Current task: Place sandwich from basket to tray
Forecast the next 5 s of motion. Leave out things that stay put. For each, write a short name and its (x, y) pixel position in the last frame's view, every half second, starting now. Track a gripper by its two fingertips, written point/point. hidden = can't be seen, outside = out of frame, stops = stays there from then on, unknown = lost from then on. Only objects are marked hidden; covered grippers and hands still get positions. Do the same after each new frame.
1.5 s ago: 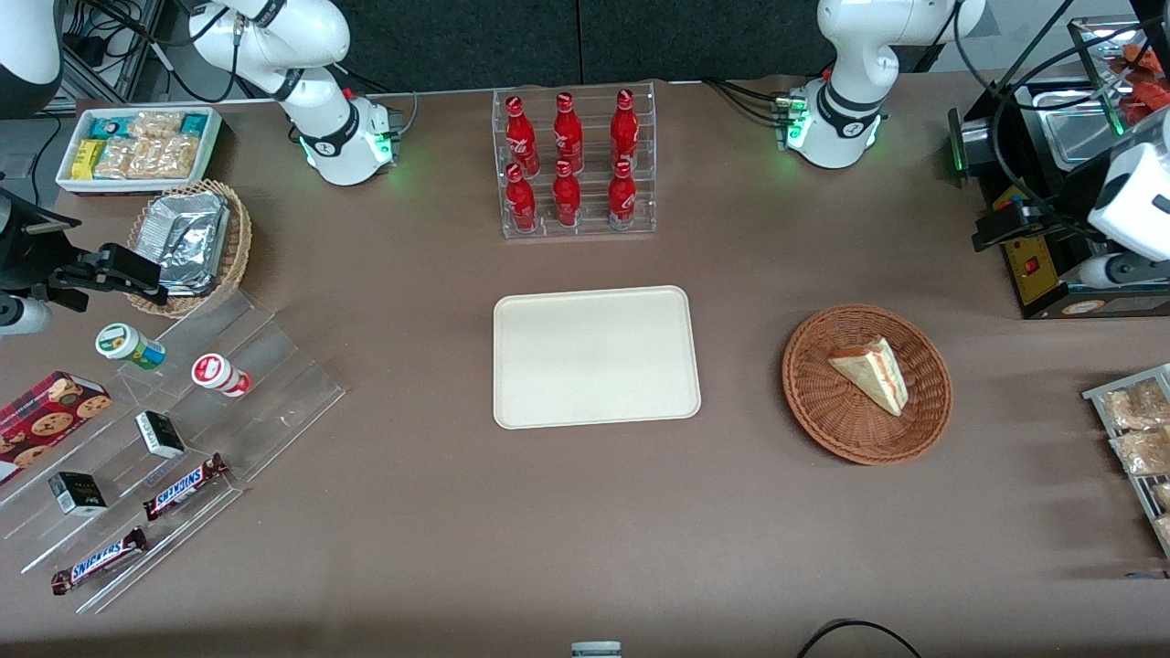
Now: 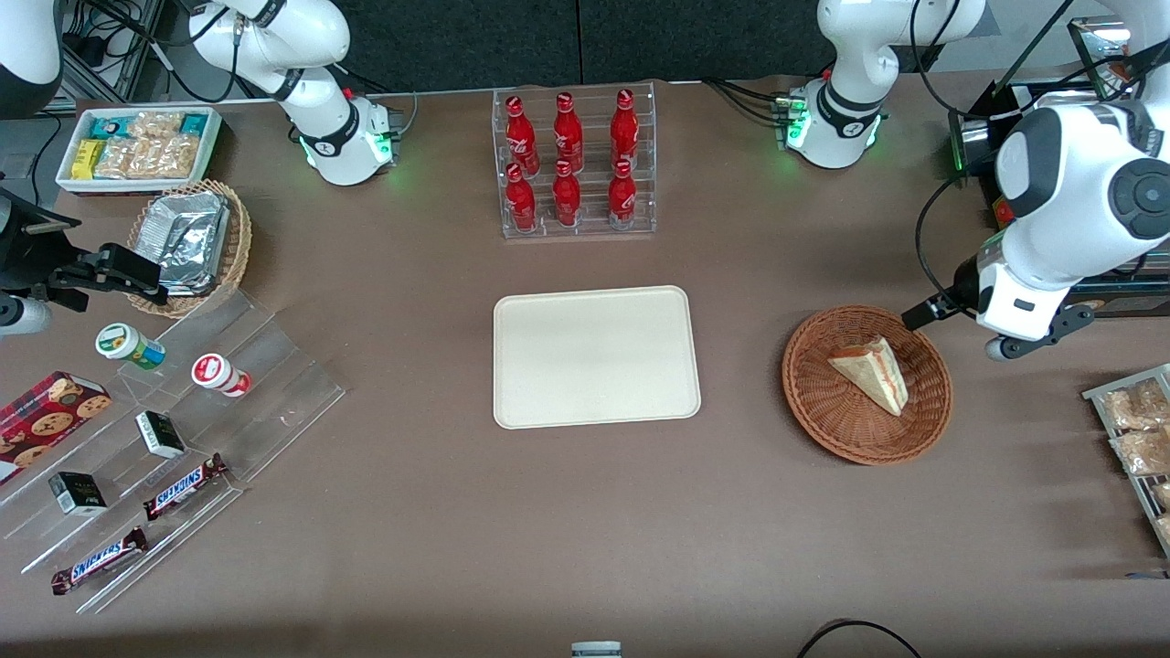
triangular sandwich: (872, 373) (872, 373) (872, 373) (872, 373) (873, 373) (875, 370) (852, 369) (783, 366) (691, 355) (622, 351) (597, 353)
gripper: (909, 325)/(959, 301) (887, 354)/(922, 319) (868, 365)/(903, 331) (864, 371)/(900, 339) (860, 376)/(894, 345) (868, 359)/(880, 347) (863, 358)/(870, 352) (776, 346)/(784, 342) (672, 327)/(681, 325) (621, 328)/(629, 327) (595, 334)/(603, 334)

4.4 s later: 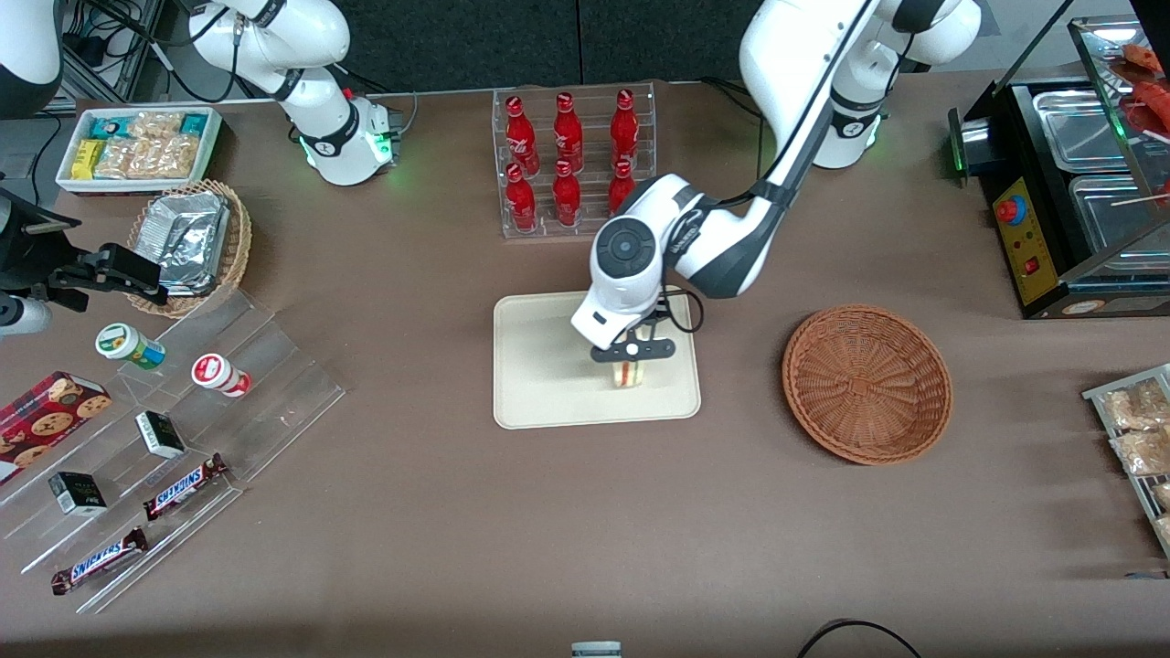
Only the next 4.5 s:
triangular sandwich: (627, 351) (598, 353) stops
gripper: (626, 328)/(634, 327) (596, 334)/(604, 333) (593, 334)/(601, 334) (584, 335)/(612, 333) (570, 333)/(617, 329) (583, 343)/(632, 335) (645, 367)/(698, 352) (729, 365)/(785, 351) (824, 329)/(884, 322) (894, 271)/(958, 267)

